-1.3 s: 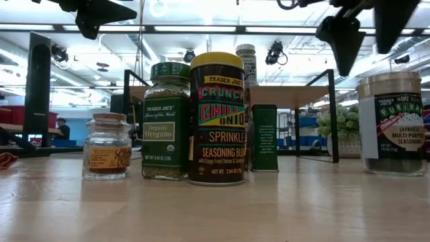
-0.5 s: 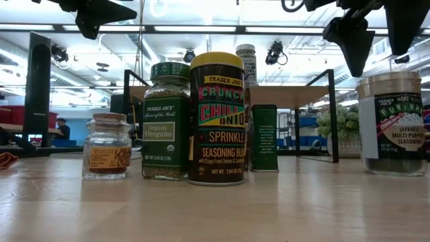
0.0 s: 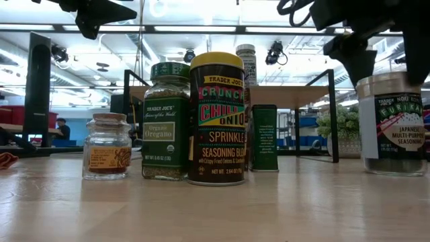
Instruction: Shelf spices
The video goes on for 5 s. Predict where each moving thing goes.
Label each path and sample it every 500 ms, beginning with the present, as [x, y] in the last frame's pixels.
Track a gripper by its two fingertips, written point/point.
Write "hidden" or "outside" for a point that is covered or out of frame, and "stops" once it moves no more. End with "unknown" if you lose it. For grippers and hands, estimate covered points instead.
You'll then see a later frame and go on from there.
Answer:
furikake seasoning jar: [392, 124] [394, 115] [395, 106] [388, 78] [340, 38] [308, 37] [299, 53] [289, 68] [284, 72] [281, 73] [279, 74]
robot's right gripper: [417, 86]/[364, 98] [425, 123]/[363, 128] [417, 131]/[371, 134] [409, 81]/[364, 95] [347, 14]/[326, 31] [309, 44]/[297, 52] [285, 64]/[277, 68] [287, 80]/[280, 83] [286, 80]/[279, 83] [281, 80]/[272, 82] [283, 78]/[274, 78]

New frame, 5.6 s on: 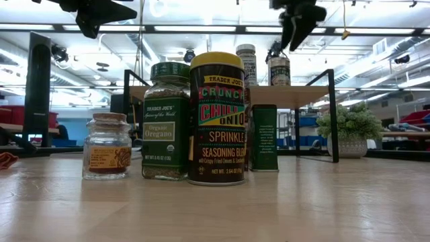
yellow-lidded chili onion canister: [217, 119] [217, 119] [217, 119] [217, 119] [217, 119] [217, 119] [213, 115] [193, 115] [175, 118] stops
green oregano jar: [167, 122] [167, 122] [167, 122] [167, 122] [167, 122] [167, 122] [164, 122] [155, 122] [146, 122] stops
corked glass saffron jar: [107, 147] [107, 147] [107, 147] [107, 147] [107, 147] [107, 147] [107, 147] [102, 147] [97, 147] stops
green spice tin: [264, 138] [264, 138] [264, 138] [264, 138] [264, 138] [259, 138] [255, 138] stops
brown spice pouch: [241, 124] [241, 124] [241, 124] [241, 124] [241, 124] hidden [232, 124] stops
robot's right gripper: [289, 51]/[281, 49] [302, 4]/[309, 25] [322, 12]/[321, 43] [274, 25]/[273, 61] [254, 63]/[248, 91] [226, 96]/[225, 113] [225, 96]/[220, 113] [218, 86]/[215, 97] [218, 61]/[213, 77] outside/[211, 11] [208, 5]/[209, 22]

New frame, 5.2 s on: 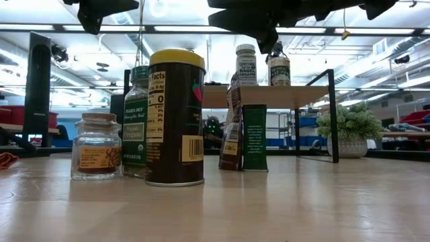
corked glass saffron jar: [97, 147] [97, 147] [97, 147] [97, 147] [97, 147] [97, 147] [97, 147] [97, 147] [97, 147] [91, 147] [87, 147]
robot's left gripper: [138, 4]/outside [143, 13]/outside [155, 26]/[153, 10] [159, 13]/outside [160, 16]/outside [162, 12]/outside [176, 15]/outside [172, 62]/[141, 41] [169, 114]/[125, 105] [172, 120]/[140, 112] [166, 121]/[137, 115]
robot's right gripper: [209, 4]/[209, 21] [216, 26]/[216, 41] [226, 23]/[223, 39] [235, 24]/[230, 41] [237, 31]/[232, 46] [236, 33]/[231, 48] [238, 38]/[233, 53] [238, 38]/[234, 53] [255, 36]/[247, 56] [342, 21]/[315, 57] outside

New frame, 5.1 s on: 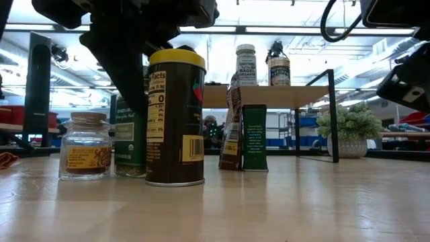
green oregano jar: [139, 122] [163, 90] [182, 54] [193, 49] [200, 63] [208, 68] [215, 69] stops
robot's left gripper: [168, 121]/[139, 116] [181, 103]/[159, 97] [194, 61]/[184, 47] [204, 43]/[204, 34] [210, 70]/[211, 63] [213, 73]/[215, 67] [222, 70]/[225, 65] [220, 71]/[224, 66] [218, 72]/[222, 67] [216, 73]/[221, 66] [215, 56]/[218, 48]
robot's right gripper: outside outside outside outside outside/[414, 150] outside/[415, 152] outside/[418, 152] outside/[422, 153] stops

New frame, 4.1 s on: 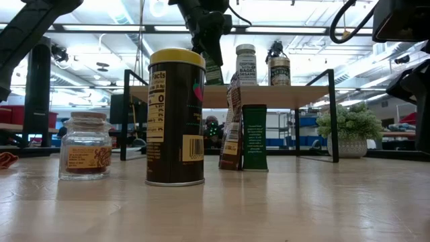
robot's left gripper: [218, 72]/[222, 67] [217, 73]/[221, 66] [213, 51]/[218, 42] [213, 39]/[217, 26] [261, 26]/[266, 6] [322, 15]/outside [230, 25]/[242, 3] [202, 66]/[213, 58] [196, 77]/[206, 73] [201, 75]/[204, 74] [201, 78]/[201, 78]
robot's right gripper: outside/[424, 152] outside/[424, 152] outside/[424, 151] outside outside outside outside outside/[417, 122] [426, 115]/[406, 123] [422, 115]/[402, 123] [415, 114]/[398, 122]

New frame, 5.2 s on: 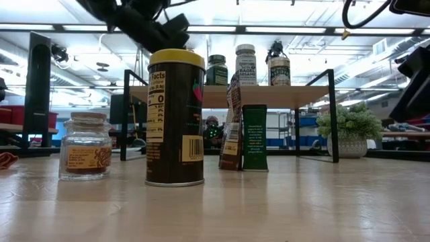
robot's left gripper: [200, 76]/[200, 76] [202, 71]/[202, 71] [210, 82]/[210, 82] [213, 79]/[213, 79] [210, 73]/[210, 73] [210, 47]/[210, 47] [220, 64]/[220, 64] [222, 72]/[222, 72] [220, 74]/[220, 74] [216, 75]/[216, 75] [214, 77]/[214, 77]

